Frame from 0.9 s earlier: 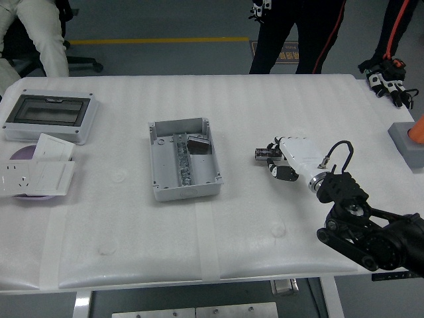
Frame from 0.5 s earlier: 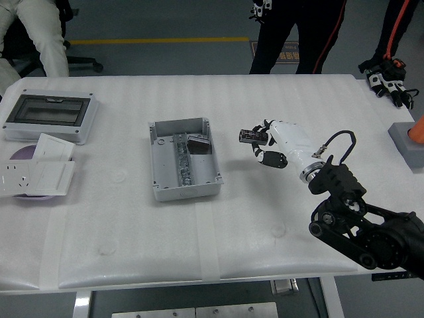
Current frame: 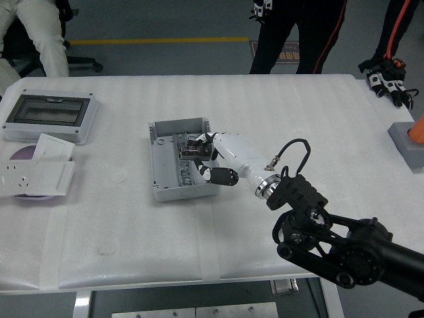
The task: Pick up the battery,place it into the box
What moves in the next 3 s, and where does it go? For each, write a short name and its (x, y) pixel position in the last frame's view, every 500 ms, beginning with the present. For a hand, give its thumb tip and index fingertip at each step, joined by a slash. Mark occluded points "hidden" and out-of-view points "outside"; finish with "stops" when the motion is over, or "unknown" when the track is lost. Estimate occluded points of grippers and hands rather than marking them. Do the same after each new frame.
small dark battery block: (195, 152) (191, 173) (190, 180) stops
white robot hand: (197, 160)/(194, 143) (196, 164)/(201, 130) (226, 141)/(238, 107) (263, 135)/(278, 105) (276, 136)/(293, 111) (289, 119)/(306, 100) (330, 80)/(343, 69)
gloved human hand on the left: (263, 21)/(255, 20) (266, 22)/(260, 24) (268, 23)/(261, 28) (261, 36)/(252, 44) (231, 86)/(221, 94) (198, 145)/(186, 154) (202, 156)/(186, 168)
gloved human hand on the right: (380, 95)/(399, 107) (380, 95)/(399, 107) (380, 95)/(399, 107) (383, 97)/(404, 107) (382, 102)/(405, 110) (378, 109)/(400, 113) (378, 109)/(400, 113)

